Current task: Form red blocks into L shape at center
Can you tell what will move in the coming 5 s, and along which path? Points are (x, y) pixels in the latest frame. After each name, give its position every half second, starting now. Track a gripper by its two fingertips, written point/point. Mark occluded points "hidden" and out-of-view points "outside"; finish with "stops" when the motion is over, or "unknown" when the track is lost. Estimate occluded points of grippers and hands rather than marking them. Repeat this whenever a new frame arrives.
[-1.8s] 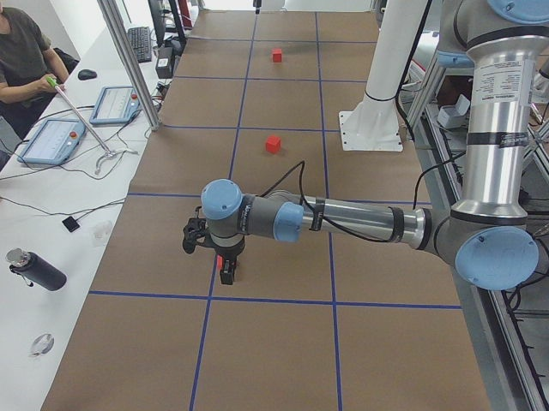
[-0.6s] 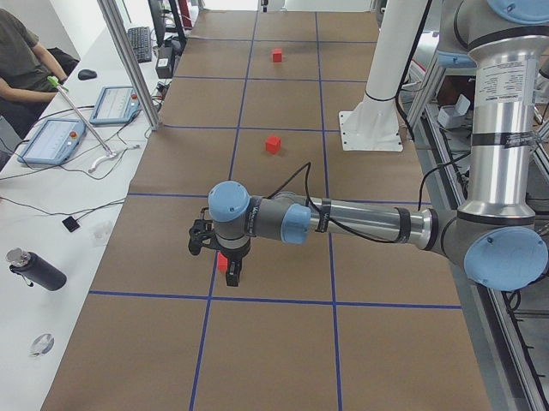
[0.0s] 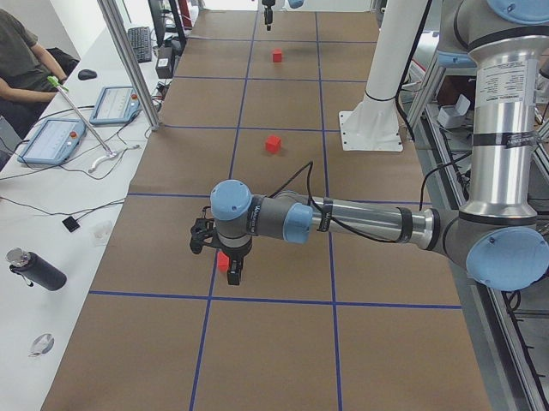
red cube: (277, 56) (277, 56) (277, 56) (276, 56) (274, 56) (272, 56) (272, 75) (272, 94) (272, 114) (269, 122) (267, 124)
robot's right gripper: (269, 32)/(267, 27) (273, 46)/(272, 40) (277, 55)/(276, 48) (278, 57)/(277, 49) (279, 59)/(278, 54) (274, 59)/(273, 55) (270, 85)/(271, 81) (273, 108)/(274, 102) (273, 119)/(275, 112) (269, 125)/(270, 119) (268, 127)/(269, 120)

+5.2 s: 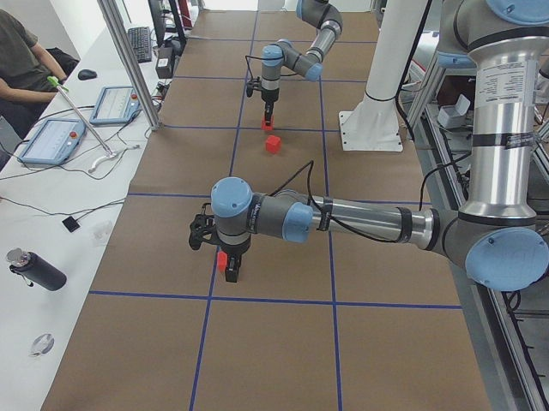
robot's left gripper: (234, 277)/(240, 248) (234, 276)/(239, 247) (233, 276)/(239, 247) (233, 275)/(239, 246) (231, 269)/(238, 240) (234, 234)/(239, 207) (244, 191)/(248, 167) (262, 166)/(267, 145) (270, 145)/(278, 129) (266, 138)/(277, 126) (270, 143)/(283, 134)
robot's right gripper: (268, 127)/(269, 121) (267, 127)/(268, 121) (267, 128)/(269, 122) (268, 129)/(270, 122) (268, 129)/(270, 117) (265, 105)/(267, 96) (258, 77)/(262, 70) (263, 64)/(265, 57) (266, 57)/(267, 49) stops

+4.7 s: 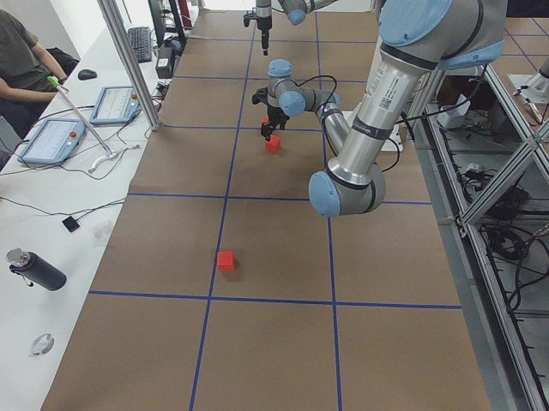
red cube: (273, 145) (273, 145) (273, 144) (272, 143) (271, 142) (266, 135) (258, 125) (254, 122) stops
robot's left gripper: (268, 141)/(281, 131) (270, 142)/(284, 134) (270, 145)/(280, 135) (269, 148)/(279, 137) (270, 146)/(276, 140) (268, 138)/(271, 130) (258, 128)/(260, 120) (248, 118)/(249, 111) (249, 121)/(251, 114) stops

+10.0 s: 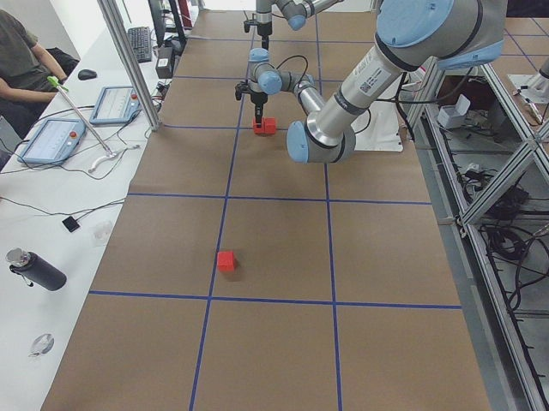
red cube: (226, 261) (226, 261) (226, 261) (226, 261) (226, 261) (226, 261) (226, 261) (226, 261) (226, 261) (224, 256) (220, 241)
robot's left gripper: (259, 128)/(259, 121) (259, 128)/(260, 121) (259, 128)/(260, 120) (259, 127)/(261, 116) (260, 127)/(262, 114) (255, 158)/(260, 142) (234, 219)/(241, 198) (219, 261)/(225, 236) (220, 269)/(223, 245) (223, 273)/(226, 250) (221, 262)/(223, 249)

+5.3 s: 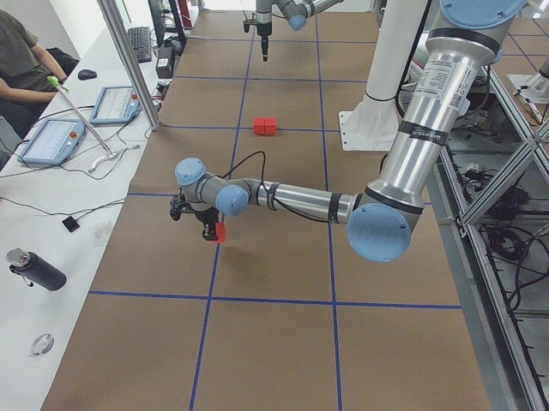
red cube: (217, 232) (231, 196) (245, 160) (256, 132) (255, 133) (253, 133) (254, 134) stops
robot's left gripper: (216, 239)/(217, 227) (235, 188)/(232, 178) (260, 147)/(252, 141) (262, 135)/(252, 132) stops

